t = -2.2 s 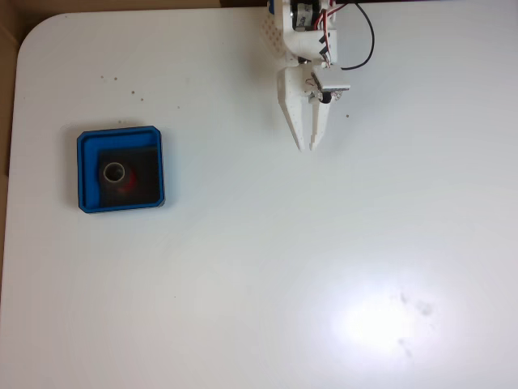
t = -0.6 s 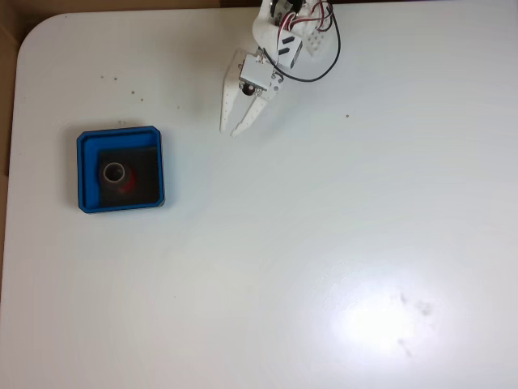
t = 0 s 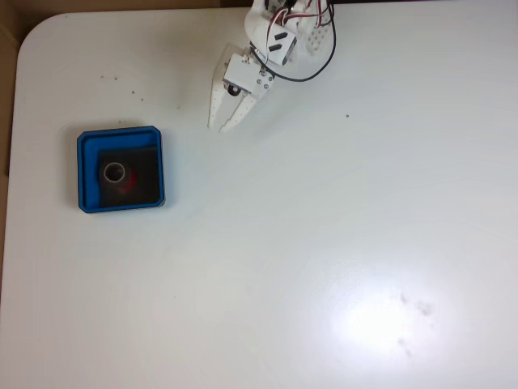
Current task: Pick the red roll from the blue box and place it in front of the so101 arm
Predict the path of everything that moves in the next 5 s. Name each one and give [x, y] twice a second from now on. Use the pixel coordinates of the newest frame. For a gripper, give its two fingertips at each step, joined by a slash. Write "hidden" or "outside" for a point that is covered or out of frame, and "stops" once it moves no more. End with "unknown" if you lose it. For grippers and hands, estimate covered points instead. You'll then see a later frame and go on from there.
white robot gripper: [210, 129]/[221, 132] [174, 147]/[185, 151] [147, 163]/[158, 168] [120, 172]/[130, 178] [118, 173]/[125, 180] [116, 172]/[123, 179] [116, 172]/[123, 181] [117, 172]/[124, 184] [117, 172]/[125, 186] [117, 173]/[125, 190] [124, 175]/[133, 190]

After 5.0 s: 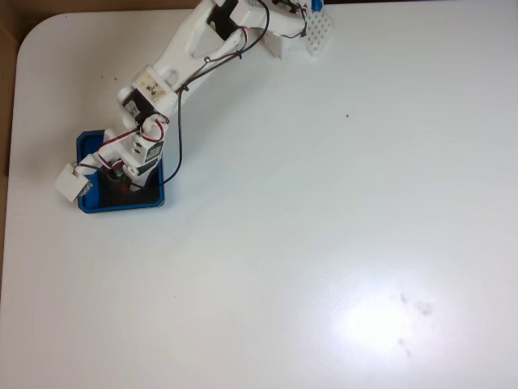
red tape roll: [120, 177] [122, 174] [121, 173] [113, 170] [90, 159] [82, 148] [118, 159] [193, 181] [248, 191] [280, 198] [290, 188]
white robot gripper: [124, 175]/[133, 190] [126, 176]/[135, 189] [125, 174]/[133, 183] [117, 170]/[124, 180] [94, 161]/[101, 175] [86, 150]/[93, 168] [121, 161]/[131, 177] [195, 183]/[209, 194] [251, 194]/[267, 200] [283, 199]/[300, 202] [293, 189]/[310, 191]

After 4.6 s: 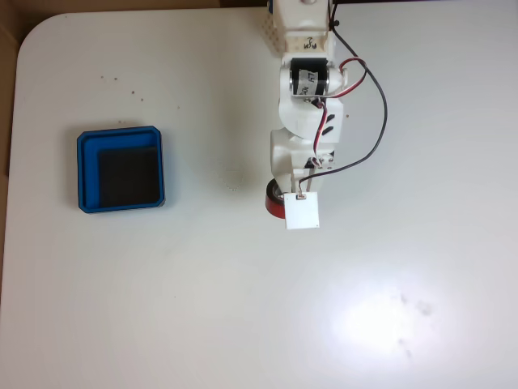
red tape roll: [286, 199] [291, 185] [296, 172] [300, 162] [301, 167] [300, 173] stops
white robot gripper: [289, 199]/[306, 202] [294, 186]/[310, 188] [299, 173]/[315, 175] [303, 162]/[318, 164] [304, 167]/[317, 169] [303, 172]/[316, 174] [303, 172]/[316, 173] [303, 172]/[318, 173] [303, 172]/[319, 173] [304, 171]/[320, 171] [305, 157]/[320, 157]

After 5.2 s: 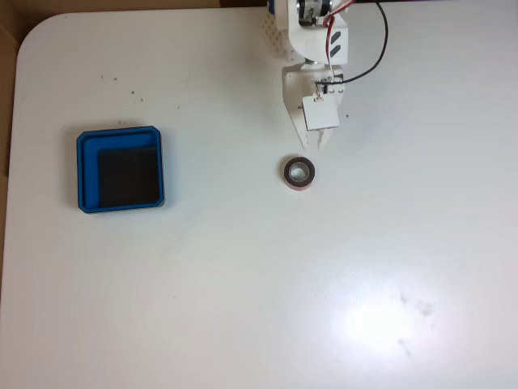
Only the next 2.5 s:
white robot gripper: [305, 148]/[320, 148] [305, 140]/[319, 140] [304, 138]/[317, 138] [304, 142]/[317, 142] [304, 147]/[317, 147] [304, 151]/[316, 151]

